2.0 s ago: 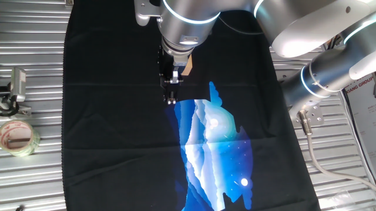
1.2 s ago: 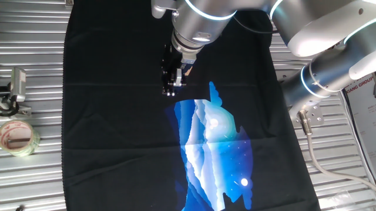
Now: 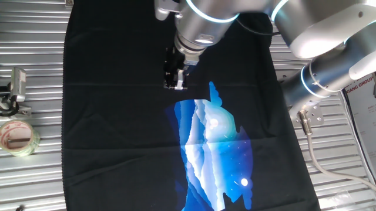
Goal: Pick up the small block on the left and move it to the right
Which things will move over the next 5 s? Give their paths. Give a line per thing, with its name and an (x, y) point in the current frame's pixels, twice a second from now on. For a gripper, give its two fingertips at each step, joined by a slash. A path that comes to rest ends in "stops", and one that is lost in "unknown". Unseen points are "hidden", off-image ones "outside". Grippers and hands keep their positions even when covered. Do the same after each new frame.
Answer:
gripper: (168, 84)/(168, 84) (171, 83)/(171, 83) (175, 79)/(175, 79) (180, 74)/(180, 74) (183, 70)/(183, 70) (183, 70)/(183, 70) (183, 70)/(183, 70) (182, 73)/(182, 73) (183, 69)/(183, 69) stops

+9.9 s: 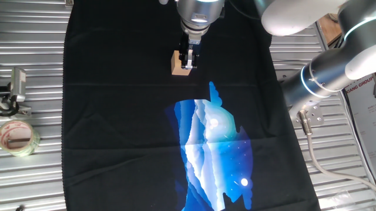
gripper: (185, 66)/(185, 66) (185, 66)/(185, 66) (184, 66)/(184, 66) (185, 66)/(185, 66) (183, 68)/(183, 68) (185, 65)/(185, 65) (184, 62)/(184, 62) (185, 61)/(185, 61) (185, 63)/(185, 59) (187, 64)/(185, 53) (189, 66)/(185, 47)

